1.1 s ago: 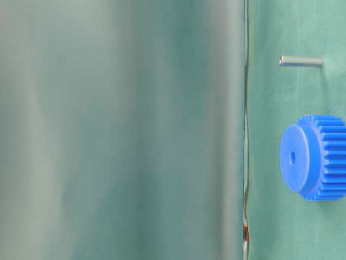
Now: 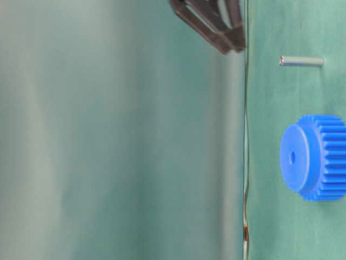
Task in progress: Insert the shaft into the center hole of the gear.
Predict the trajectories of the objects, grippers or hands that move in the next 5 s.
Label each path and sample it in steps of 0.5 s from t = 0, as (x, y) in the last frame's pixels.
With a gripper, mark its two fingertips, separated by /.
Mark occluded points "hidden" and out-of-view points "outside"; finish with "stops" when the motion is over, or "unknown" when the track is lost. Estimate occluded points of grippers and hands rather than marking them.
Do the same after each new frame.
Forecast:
silver metal shaft: (302, 61) (302, 61) (299, 61) (274, 64) (237, 103) (242, 132) (256, 144) (270, 157) stops
black robot gripper: (240, 50)/(225, 51) (286, 63)/(270, 62) (288, 66)/(280, 66) (260, 69)/(257, 66) (222, 106)/(220, 102) (227, 135)/(224, 131) (240, 149)/(238, 145) (254, 162)/(252, 158) (257, 163)/(254, 159) stops

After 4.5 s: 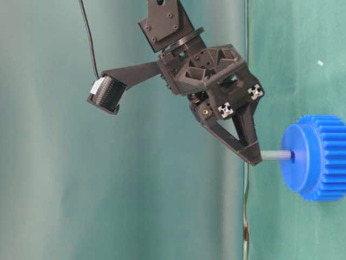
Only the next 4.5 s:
black robot gripper: (256, 161)/(254, 157) (257, 163)/(255, 159) (257, 165)/(255, 161) (259, 167)/(257, 162) (258, 162)/(255, 157) (252, 160)/(249, 156) (250, 160)/(247, 156) (265, 162)/(262, 158) (277, 162)/(274, 158) (289, 162)/(287, 158)

